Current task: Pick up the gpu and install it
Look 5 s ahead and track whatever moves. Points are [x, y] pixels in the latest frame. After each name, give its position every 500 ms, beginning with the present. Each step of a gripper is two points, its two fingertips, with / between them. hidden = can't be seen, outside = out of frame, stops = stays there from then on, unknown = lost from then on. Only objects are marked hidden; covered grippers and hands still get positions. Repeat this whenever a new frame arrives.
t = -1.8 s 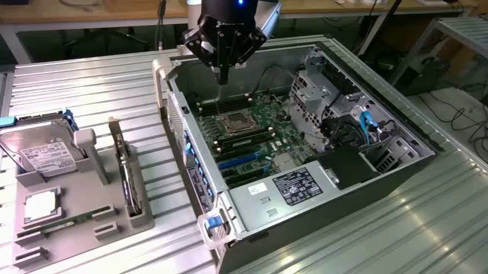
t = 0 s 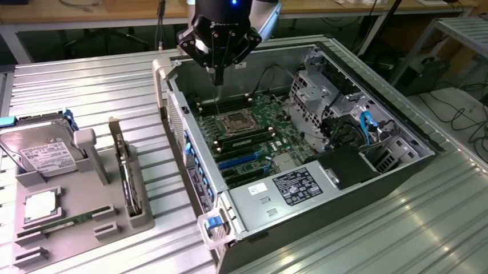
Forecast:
gripper: [218, 82]/[218, 82] [216, 82]/[216, 82] [215, 82]/[214, 82] [213, 83]/[213, 83] [212, 83]/[211, 83] [210, 83]/[210, 83] [208, 84]/[208, 84] [206, 84]/[206, 84] [203, 84]/[203, 85] [201, 85]/[200, 85] [197, 86]/[197, 86]

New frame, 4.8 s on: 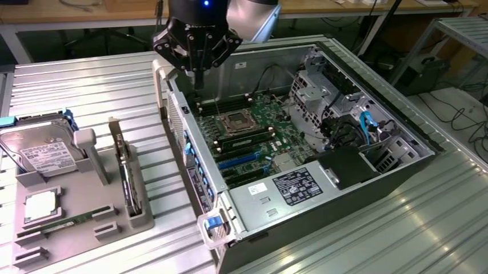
gripper: [199, 85]/[198, 85] [196, 86]/[195, 86] [192, 87]/[191, 87] [188, 88]/[187, 88] [184, 89]/[183, 89] [180, 90]/[179, 90] [176, 91]/[175, 91] [172, 92]/[172, 92] [169, 93]/[168, 93] [165, 93]/[165, 93] [161, 94]/[161, 94]

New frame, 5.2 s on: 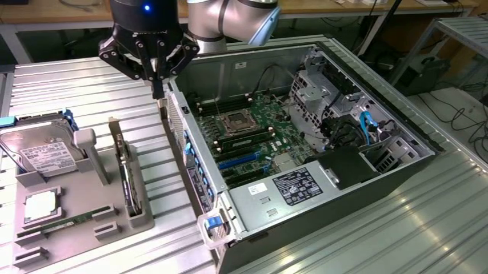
gripper: [160, 95]/[159, 95] [156, 96]/[156, 96] [153, 98]/[152, 98] [146, 100]/[146, 100] [141, 102]/[141, 102] [136, 104]/[136, 104] [131, 106]/[131, 106] [125, 108]/[124, 108] [119, 110]/[118, 110] [112, 114]/[112, 114] [107, 117]/[106, 117]

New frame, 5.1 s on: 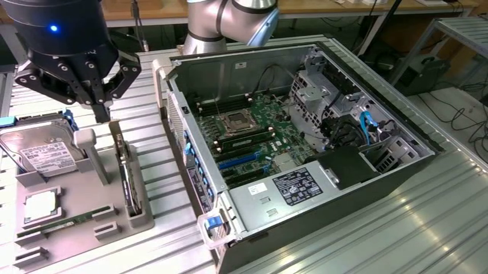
gripper: [106, 118]/[105, 118] [100, 121]/[100, 121] [100, 121]/[100, 121] [100, 121]/[100, 121] [103, 120]/[97, 121] [115, 118]/[85, 123] [121, 116]/[77, 123] [121, 118]/[78, 126] [123, 121]/[80, 130] stops

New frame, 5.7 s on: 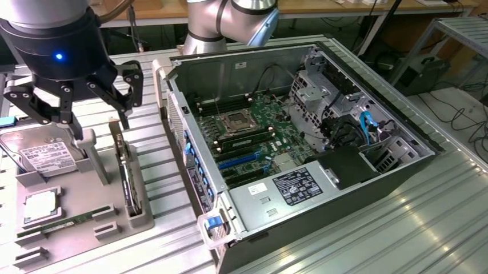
gripper: [125, 126]/[83, 135] [125, 127]/[83, 136] [125, 128]/[84, 137] [126, 129]/[84, 138] [126, 130]/[85, 140] [126, 132]/[86, 141] [127, 133]/[86, 142] [127, 135]/[87, 144] [128, 138]/[88, 147] [128, 140]/[89, 150] [129, 143]/[90, 152]

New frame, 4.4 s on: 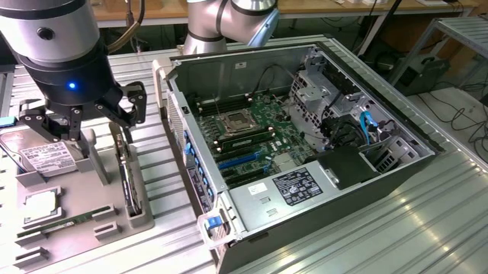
gripper: [128, 140]/[89, 150] [129, 142]/[90, 152] [130, 144]/[91, 154] [130, 146]/[92, 156] [131, 148]/[93, 158] [131, 149]/[94, 159] [132, 151]/[94, 161] [132, 153]/[95, 163] [132, 154]/[96, 164] stops

